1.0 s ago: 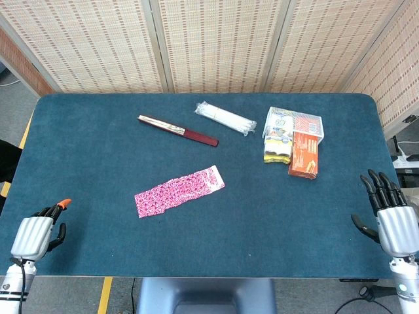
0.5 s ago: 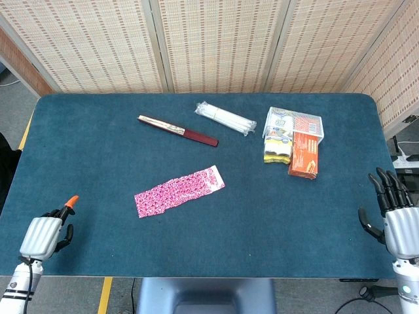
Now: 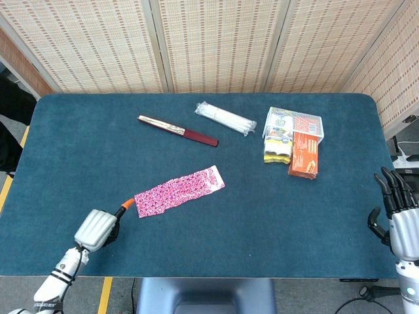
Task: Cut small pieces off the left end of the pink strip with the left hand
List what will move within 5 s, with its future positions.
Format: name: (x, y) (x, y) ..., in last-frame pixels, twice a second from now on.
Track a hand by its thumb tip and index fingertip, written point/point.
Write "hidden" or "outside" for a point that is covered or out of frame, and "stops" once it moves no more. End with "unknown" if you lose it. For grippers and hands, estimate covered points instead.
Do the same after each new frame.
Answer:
pink patterned card: (145, 205) (145, 205) (143, 204) (132, 204) (120, 206) stops
pink patterned card: (154, 203) (154, 203) (154, 203) (154, 203) (154, 203) (154, 203) (154, 202) (149, 198) (143, 191) (135, 177) (130, 171)
left robot hand: (118, 223)/(133, 200) (137, 226)/(152, 206) (136, 224)/(150, 206) (125, 224)/(137, 207) (107, 223)/(116, 206) (124, 218)/(136, 197) (139, 220)/(151, 204) (138, 217)/(148, 203) (133, 210)/(142, 195) (126, 196)/(134, 181) (118, 185)/(124, 165)
right robot hand: (378, 208)/(375, 174) (374, 208)/(369, 175) (372, 209)/(366, 175) (370, 209)/(364, 176) (368, 210)/(361, 177) stops

